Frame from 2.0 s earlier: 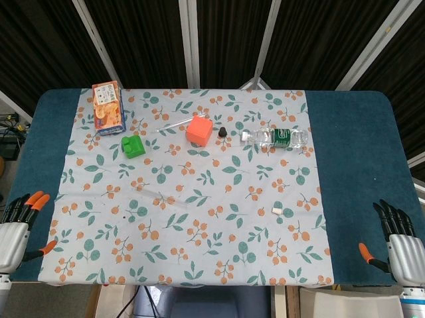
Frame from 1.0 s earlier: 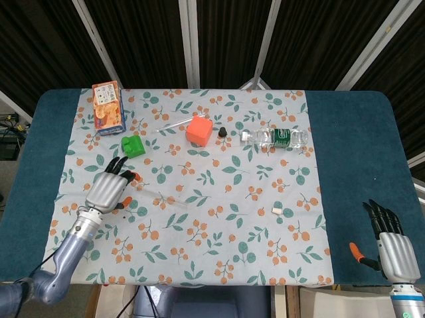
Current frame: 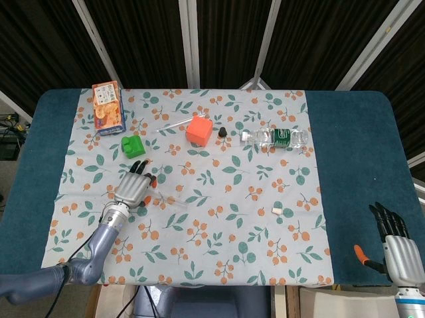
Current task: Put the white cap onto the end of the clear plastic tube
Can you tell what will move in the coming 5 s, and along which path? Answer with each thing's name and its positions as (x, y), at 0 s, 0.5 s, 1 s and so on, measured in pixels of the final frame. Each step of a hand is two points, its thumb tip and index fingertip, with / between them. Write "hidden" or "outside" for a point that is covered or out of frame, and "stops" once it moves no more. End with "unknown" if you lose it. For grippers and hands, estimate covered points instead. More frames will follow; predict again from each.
clear plastic tube: (159, 197) (161, 197) (164, 191) (163, 180) (163, 172) (163, 169) (165, 170) (163, 167) stops
left hand: (150, 197)/(155, 185) (154, 195)/(157, 188) (156, 190)/(159, 184) (156, 182)/(157, 175) (153, 176)/(154, 167) (152, 173)/(153, 165) (153, 173)/(155, 165) (150, 170)/(152, 162) stops
right hand: (355, 246)/(369, 205) (355, 248)/(369, 208) (353, 246)/(367, 206) (337, 238)/(346, 203) (300, 224)/(301, 201) (280, 217)/(278, 203) (275, 217)/(275, 206) (276, 214)/(276, 203) (277, 215)/(278, 205) stops

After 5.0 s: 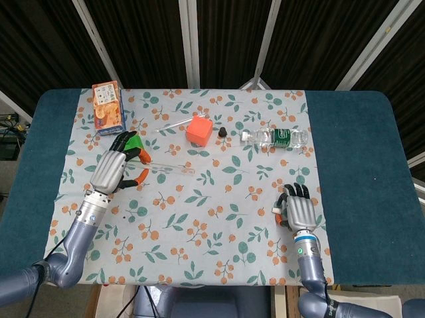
clear plastic tube: (161, 168) (162, 168) (176, 167) (193, 167) (199, 168) (204, 170) (208, 171) stops
white cap: (277, 211) (278, 210) (279, 188) (272, 170) (259, 167) (253, 167) (252, 167) (251, 168) (248, 168) stops
left hand: (147, 169)/(150, 162) (149, 170)/(151, 162) (166, 171)/(167, 163) (183, 172)/(185, 164) (189, 173)/(191, 166) (193, 176)/(194, 168) stops
right hand: (277, 215)/(278, 207) (278, 213)/(279, 206) (279, 192)/(281, 184) (273, 174)/(274, 166) (259, 171)/(260, 164) (254, 170)/(254, 163) (253, 171)/(253, 164) (252, 171)/(252, 164) (250, 172)/(250, 165) stops

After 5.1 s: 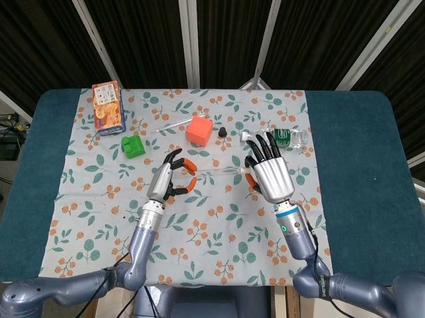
clear plastic tube: (208, 172) (209, 172) (211, 174) (212, 174) (212, 174) (213, 174) (214, 174) (210, 176) (200, 186) (191, 192) (184, 196)
white cap: (245, 170) (245, 171) (244, 172) (244, 172) (244, 172) (244, 173) (245, 172) (242, 175) (231, 184) (221, 191) (214, 195)
left hand: (195, 178)/(197, 170) (197, 178)/(198, 170) (199, 179)/(199, 171) (200, 179)/(201, 171) (201, 178)/(202, 171) (201, 178)/(202, 170) (202, 178)/(203, 171) (198, 181)/(199, 173) (190, 189)/(190, 182) (183, 195)/(184, 188) (176, 198)/(177, 191)
right hand: (246, 174)/(247, 167) (247, 174)/(247, 168) (245, 175)/(246, 168) (245, 175)/(245, 168) (245, 176)/(245, 168) (246, 176)/(245, 169) (247, 176)/(241, 160) (255, 177)/(248, 157) (271, 172)/(267, 150) (277, 169)/(275, 146) (279, 173)/(275, 150)

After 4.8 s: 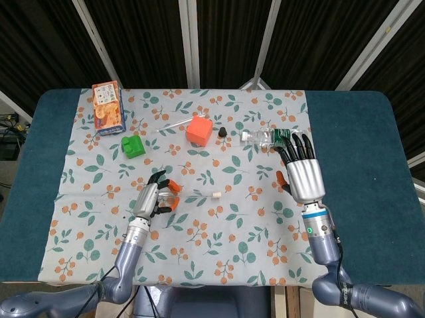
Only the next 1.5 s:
clear plastic tube: (186, 195) (179, 197) (173, 197) (173, 197)
white cap: (216, 195) (208, 197) (203, 195) (203, 195)
left hand: (178, 197)/(180, 191) (171, 199)/(171, 193) (164, 203)/(164, 187) (143, 195)/(141, 164)
right hand: (278, 172)/(274, 148) (280, 175)/(276, 152) (282, 179)/(278, 156) (295, 188)/(294, 162)

